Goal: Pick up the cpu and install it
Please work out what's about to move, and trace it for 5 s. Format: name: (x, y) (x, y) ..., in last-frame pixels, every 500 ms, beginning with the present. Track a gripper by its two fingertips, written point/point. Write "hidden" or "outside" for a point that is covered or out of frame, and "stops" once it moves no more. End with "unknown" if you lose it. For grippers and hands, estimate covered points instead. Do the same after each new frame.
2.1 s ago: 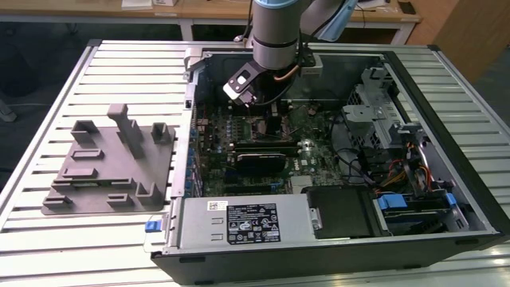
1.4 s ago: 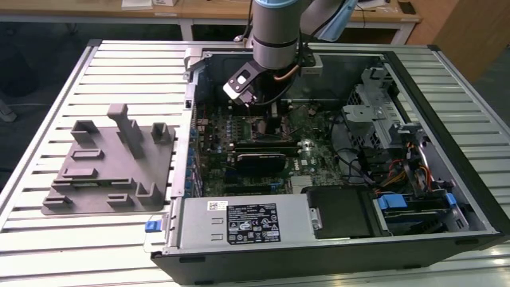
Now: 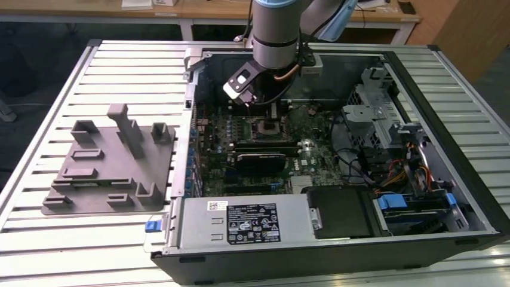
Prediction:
gripper: (268, 130)/(268, 130) (268, 130)/(268, 130) (268, 130)/(268, 130) (268, 131)/(268, 131) (268, 131)/(268, 130) (268, 129)/(268, 129) (269, 127)/(269, 126) (269, 123)/(269, 123) (270, 119)/(270, 119) stops

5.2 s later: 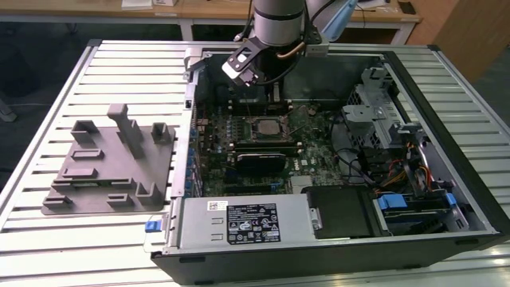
gripper: (270, 117)/(270, 117) (270, 117)/(270, 117) (270, 115)/(270, 115) (271, 113)/(271, 113) (271, 112)/(271, 111) (271, 110)/(271, 110) (271, 110)/(271, 110) (273, 110)/(273, 110) (275, 110)/(275, 110) (278, 110)/(278, 110) (281, 110)/(281, 110)

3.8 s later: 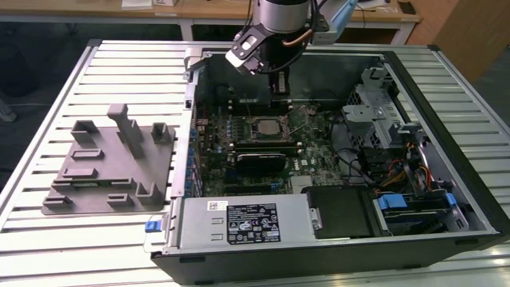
gripper: (274, 110)/(274, 110) (277, 110)/(277, 110) (280, 110)/(280, 110) (284, 110)/(283, 110) (287, 110)/(287, 110) (290, 110)/(290, 110) (295, 110)/(295, 110) (301, 110)/(301, 110) (305, 110)/(305, 110) (310, 110)/(310, 110) (316, 110)/(316, 110)

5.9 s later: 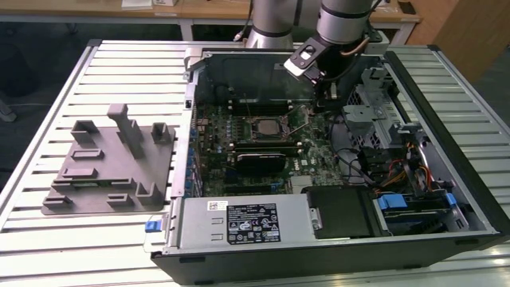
metal CPU socket retention bracket: (297, 120) (297, 120) (297, 120) (297, 120) (296, 119) (295, 119) (292, 118) (289, 118) (286, 117) (283, 117) (274, 123)
gripper: (316, 115)/(316, 115) (315, 118)/(315, 117) (315, 118)/(315, 118) (315, 118)/(315, 118) (312, 119)/(312, 118) (308, 119)/(308, 118) (304, 119)/(304, 118) (299, 119)/(299, 119) (294, 119)/(294, 119) (291, 119)/(291, 119) (287, 119)/(287, 119)

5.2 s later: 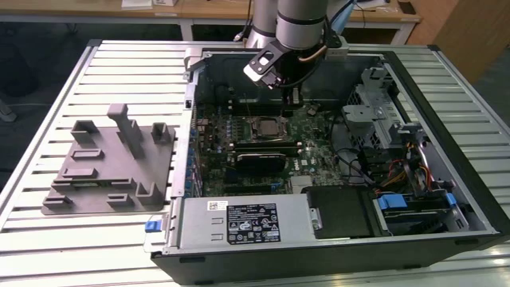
gripper: (286, 119)/(286, 119) (280, 120)/(280, 119) (276, 121)/(276, 121) (273, 124)/(273, 123) (270, 126)/(270, 126) stops

